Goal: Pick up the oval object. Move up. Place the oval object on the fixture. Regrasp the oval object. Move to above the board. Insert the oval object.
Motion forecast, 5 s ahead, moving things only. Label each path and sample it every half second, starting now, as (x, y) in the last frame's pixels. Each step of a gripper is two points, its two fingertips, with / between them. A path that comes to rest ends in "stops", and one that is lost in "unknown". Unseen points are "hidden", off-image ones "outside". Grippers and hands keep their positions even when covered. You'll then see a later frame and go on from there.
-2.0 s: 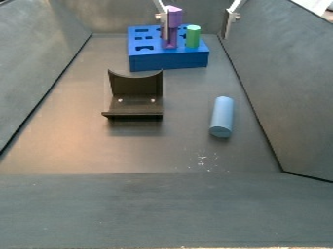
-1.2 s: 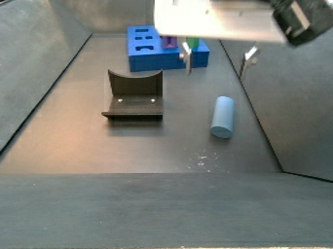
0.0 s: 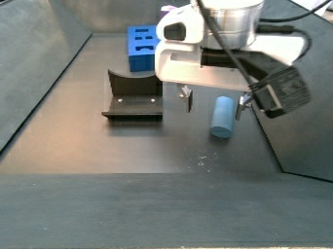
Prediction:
light blue oval peg: (222, 117) (222, 117) (219, 116) (217, 116) (219, 115) (221, 103) (224, 87) (230, 64) (236, 41) (207, 32) (180, 27)
gripper: (191, 110)/(234, 116) (197, 122)/(237, 128) (204, 125)/(229, 129) (206, 126)/(224, 128) (208, 126)/(226, 128) (209, 114)/(228, 117) (211, 99)/(231, 101) (215, 79)/(237, 81) (222, 51)/(246, 54) (195, 40)/(216, 41) (170, 34)/(188, 34)

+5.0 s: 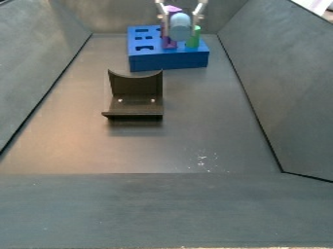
light blue oval peg: (180, 27) (161, 25) (146, 21) (136, 19) (133, 30) (134, 51) (134, 66) (135, 80) (135, 89) stops
gripper: (170, 34)/(188, 34) (150, 32)/(167, 33) (134, 28)/(154, 29) (124, 32)/(146, 32) (122, 35)/(144, 35) (126, 68)/(145, 67) (126, 93)/(143, 92) (115, 98)/(152, 97) (110, 75)/(150, 73) (106, 47)/(149, 45) (109, 9)/(152, 4)

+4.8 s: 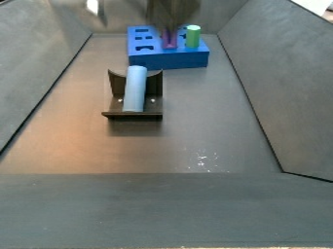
light blue oval peg: (135, 89) (135, 89) (135, 89) (135, 89) (135, 89) (135, 89) (135, 89) (135, 89) (135, 89) (134, 87) (131, 78)
gripper: (107, 20)/(151, 16) (109, 9)/(152, 4) (109, 12)/(153, 5) (109, 12)/(153, 6) (108, 9)/(155, 5) (108, 6)/(155, 4) (113, 29)/(158, 25) (117, 60)/(158, 56) (119, 82)/(156, 79) (118, 84)/(155, 81) (124, 77)/(142, 75)

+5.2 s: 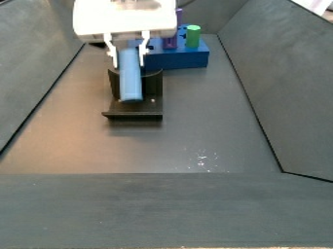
light blue oval peg: (130, 75) (123, 45) (118, 15) (114, 0) hidden hidden hidden hidden hidden (165, 2) (161, 11)
gripper: (121, 67)/(140, 66) (113, 38)/(134, 37) outside outside outside outside outside outside outside outside (154, 5)/(166, 4)

